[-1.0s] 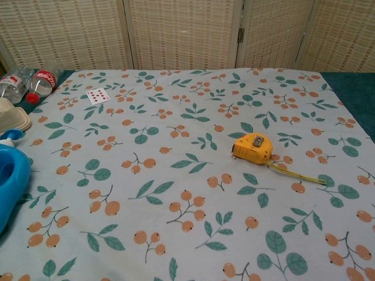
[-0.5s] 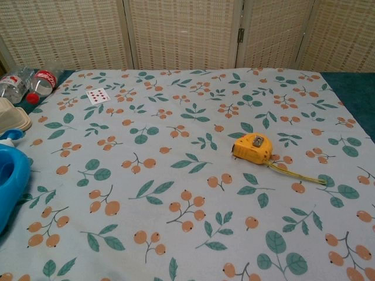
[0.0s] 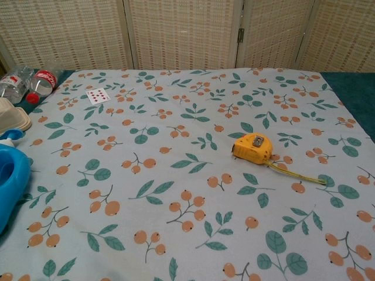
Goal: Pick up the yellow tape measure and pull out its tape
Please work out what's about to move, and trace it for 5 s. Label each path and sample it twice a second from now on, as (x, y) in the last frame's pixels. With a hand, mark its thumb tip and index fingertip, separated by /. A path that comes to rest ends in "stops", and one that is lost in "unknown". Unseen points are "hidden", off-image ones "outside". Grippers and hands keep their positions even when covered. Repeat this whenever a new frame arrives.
yellow tape measure: (253, 148) (253, 148) (253, 148) (255, 147) (258, 146) (258, 146) (246, 134) (213, 103) (175, 97) (158, 100) (156, 103)
left robot hand: outside outside outside outside outside outside outside (53, 73)/(67, 4) (108, 83)/(126, 9) (149, 100)/(170, 28) (153, 101)/(170, 33)
right robot hand: outside (316, 145)/(296, 96) (257, 153)/(243, 108) (255, 155)/(244, 112) (265, 158)/(250, 118) (260, 160)/(246, 129) (244, 148)/(236, 120) (208, 117)/(208, 85) (168, 111)/(174, 76) (150, 115)/(157, 79) (149, 119)/(155, 82)

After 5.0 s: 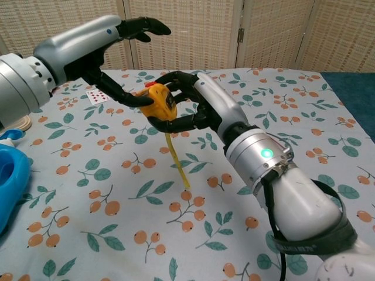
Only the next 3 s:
yellow tape measure: (156, 103) (159, 105) (160, 105) (163, 102) (174, 97) (218, 96) (286, 107)
left robot hand: (152, 101)/(170, 33) (149, 102)/(167, 39) (144, 86)/(163, 50) (136, 72)/(144, 78) (119, 62)/(127, 67) (69, 43)/(78, 46) (14, 44)/(24, 44)
right robot hand: (149, 119)/(155, 83) (150, 120)/(156, 84) (153, 120)/(158, 85) (157, 117)/(163, 83) (169, 113)/(172, 79) (215, 111)/(212, 79) (283, 123)/(276, 89)

